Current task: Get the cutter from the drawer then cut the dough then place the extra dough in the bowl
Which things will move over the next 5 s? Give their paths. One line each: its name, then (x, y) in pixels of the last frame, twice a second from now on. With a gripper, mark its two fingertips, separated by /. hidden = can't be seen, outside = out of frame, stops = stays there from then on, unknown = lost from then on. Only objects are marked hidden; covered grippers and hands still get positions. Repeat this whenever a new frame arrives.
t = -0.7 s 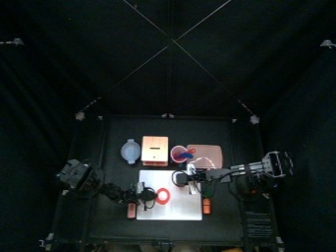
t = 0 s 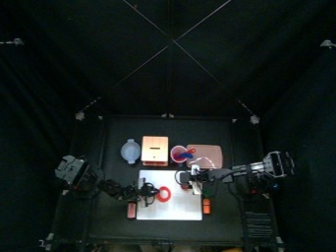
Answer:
red dough ring: (163, 194) (160, 192) (156, 189) (155, 189) (155, 189) (155, 189) (156, 182) (131, 150) (132, 154) stops
left gripper: (159, 190)/(159, 192) (160, 187)/(160, 191) (160, 184)/(161, 190) (159, 183)/(159, 189) (156, 184)/(156, 189) (155, 183)/(155, 185) (155, 177)/(155, 178) (130, 147)/(131, 149) (131, 152)/(131, 153) (132, 145)/(133, 152) (133, 148)/(133, 153)
right gripper: (183, 182)/(183, 188) (182, 182)/(182, 188) (182, 182)/(182, 188) (181, 182)/(181, 188) (180, 182)/(180, 188) (178, 181)/(178, 187) (174, 180)/(174, 187) (164, 179)/(165, 187) (163, 180)/(164, 188) stops

